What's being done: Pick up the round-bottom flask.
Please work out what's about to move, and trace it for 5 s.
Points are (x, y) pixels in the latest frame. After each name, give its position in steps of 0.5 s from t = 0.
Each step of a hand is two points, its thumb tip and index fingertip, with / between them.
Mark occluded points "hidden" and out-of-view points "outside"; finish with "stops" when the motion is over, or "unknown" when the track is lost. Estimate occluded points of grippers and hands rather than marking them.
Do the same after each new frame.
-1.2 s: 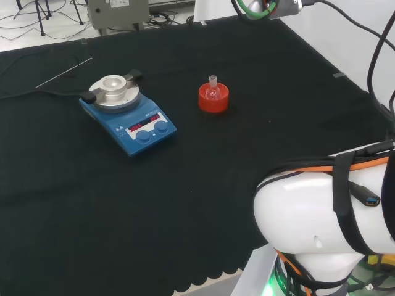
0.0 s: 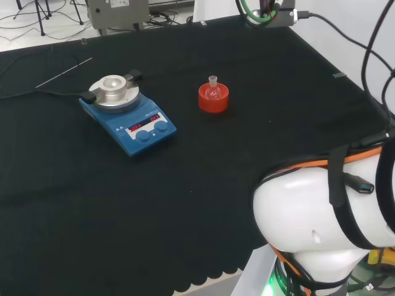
white robot hand: outside outside (214, 33)/(226, 15) (227, 35)/(236, 18) (217, 50)/(226, 34) (215, 61)/(223, 45) (212, 71)/(220, 56) (211, 81)/(218, 64) (211, 83)/(220, 65) (209, 86)/(218, 68) (208, 87)/(215, 72)

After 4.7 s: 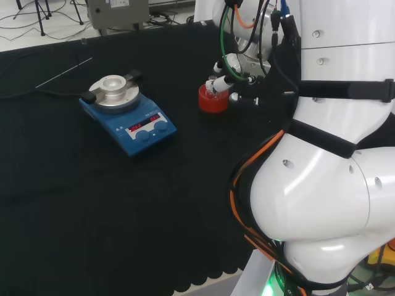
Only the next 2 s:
white robot hand: (208, 87)/(216, 70) (207, 87)/(214, 74) (207, 88)/(212, 78) (207, 86)/(210, 77) (208, 82)/(211, 73)

